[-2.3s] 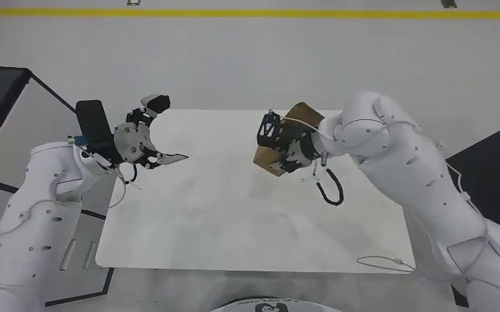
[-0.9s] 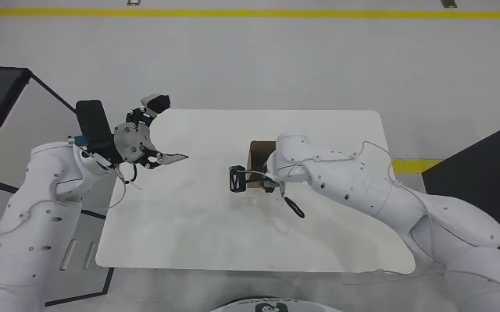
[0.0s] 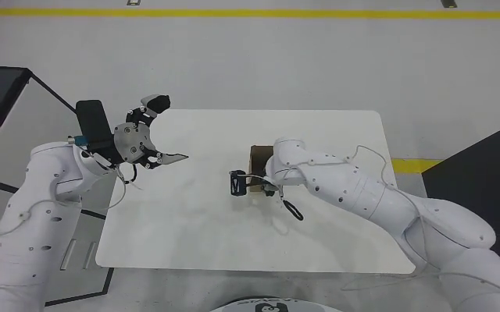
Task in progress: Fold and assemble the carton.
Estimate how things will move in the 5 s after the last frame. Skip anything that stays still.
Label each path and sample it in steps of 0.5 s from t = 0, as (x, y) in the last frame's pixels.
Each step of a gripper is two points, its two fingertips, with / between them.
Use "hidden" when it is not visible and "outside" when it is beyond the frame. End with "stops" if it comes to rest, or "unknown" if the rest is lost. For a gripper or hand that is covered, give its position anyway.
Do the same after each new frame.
robot's left gripper: (164, 93)/(188, 160) (164, 93)/(188, 160) (164, 93)/(188, 160) (164, 93)/(188, 160) (164, 93)/(188, 160) (164, 93)/(188, 160) (168, 100)/(191, 160) (188, 101)/(209, 133) (211, 148)/(211, 148) (218, 163)/(218, 163) (228, 166)/(228, 166)
robot's right gripper: (264, 186)/(264, 185) (268, 186)/(268, 185) (266, 193)/(266, 179) (263, 195)/(267, 151) (259, 181)/(276, 136) (249, 163)/(273, 145) (259, 154)/(276, 153) (290, 145)/(296, 150) (290, 165)/(290, 165) (291, 167)/(292, 168) (288, 172)/(288, 172)

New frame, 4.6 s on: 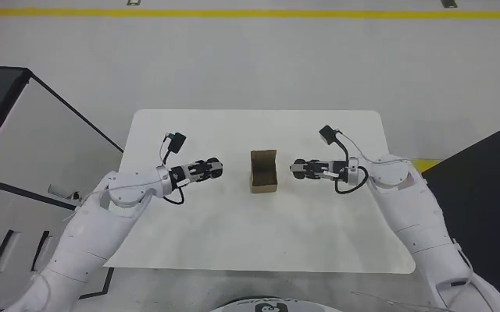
robot's left gripper: (223, 165)/(223, 165) (229, 167)/(229, 167) (239, 168)/(239, 168) (246, 172)/(246, 171) (253, 172)/(253, 172) (258, 174)/(258, 174) (251, 163)/(251, 163) (265, 169)/(265, 169) stops
robot's right gripper: (291, 170)/(291, 170) (288, 172)/(288, 172) (275, 168)/(275, 168) (274, 168)/(274, 169) (270, 168)/(270, 168) (266, 167)/(266, 167) (276, 164)/(276, 164) (274, 166)/(274, 166) (270, 164)/(271, 164) (268, 167)/(268, 167) (267, 165)/(267, 165)

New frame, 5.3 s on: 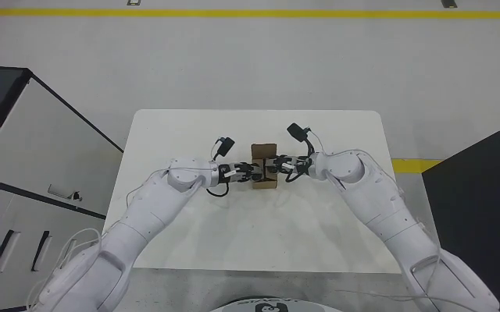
robot's left gripper: (262, 172)/(262, 172) (261, 172)/(261, 172) (261, 170)/(262, 170) (261, 169)/(261, 169) (260, 169)/(260, 169) (252, 166)/(261, 157) (246, 175)/(258, 158) (248, 183)/(258, 168) (257, 188)/(265, 172) (246, 179)/(257, 163) (251, 187)/(258, 168)
robot's right gripper: (267, 164)/(267, 165) (266, 165)/(267, 165) (267, 166)/(268, 166) (269, 166)/(269, 166) (269, 164)/(269, 165) (269, 151)/(279, 160) (284, 140)/(287, 156) (291, 121)/(290, 142) (274, 117)/(278, 135) (269, 122)/(272, 142) (271, 126)/(273, 147)

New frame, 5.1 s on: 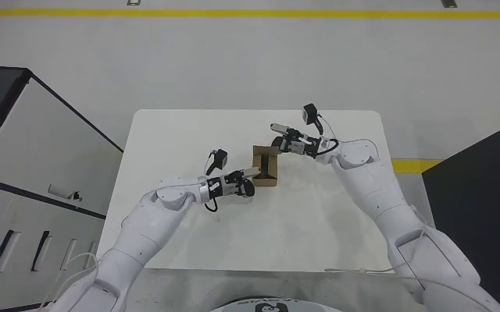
robot's left gripper: (253, 189)/(259, 169) (252, 181)/(258, 162) (248, 174)/(253, 154) (248, 170)/(252, 150) (242, 170)/(247, 150) (240, 177)/(245, 169) (250, 178)/(251, 177) (253, 177)/(253, 176) (251, 176)/(252, 176) (253, 174)/(254, 174) (256, 176)/(256, 176)
robot's right gripper: (271, 126)/(273, 147) (270, 129)/(272, 151) (272, 137)/(273, 160) (278, 135)/(281, 158) (285, 131)/(288, 155) stops

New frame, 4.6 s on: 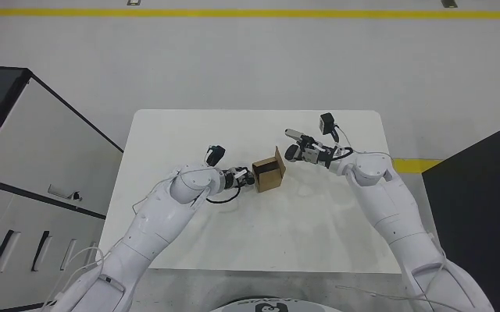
robot's right gripper: (285, 131)/(288, 155) (282, 128)/(285, 151) (273, 132)/(286, 147) (289, 145)/(306, 160) (280, 154)/(291, 159) (274, 158)/(286, 159) (278, 160)/(282, 159) (278, 162)/(280, 161) (270, 163)/(271, 163) (269, 166)/(270, 166) (268, 168)/(268, 168)

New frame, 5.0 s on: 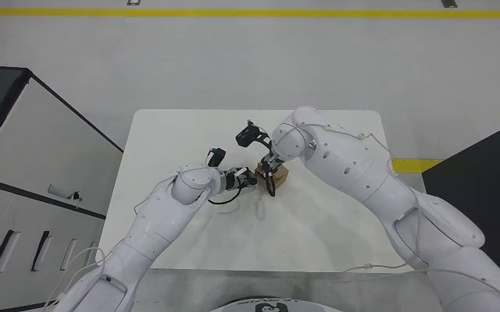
robot's left gripper: (256, 176)/(256, 176) (256, 176)/(256, 176) (255, 176)/(255, 176) (254, 176)/(254, 175) (254, 176)/(254, 175) (255, 175)/(255, 175) (256, 175)/(256, 174) (256, 175)/(257, 174) (245, 186)/(264, 163) stops
robot's right gripper: (268, 168)/(268, 168) (266, 170)/(267, 169) (265, 171)/(266, 171) (264, 174)/(266, 172) (261, 178)/(270, 170) (257, 174)/(270, 166) (265, 156)/(266, 156) (266, 151)/(267, 151) (267, 159)/(268, 159) (267, 162)/(267, 162) (266, 164)/(266, 164)

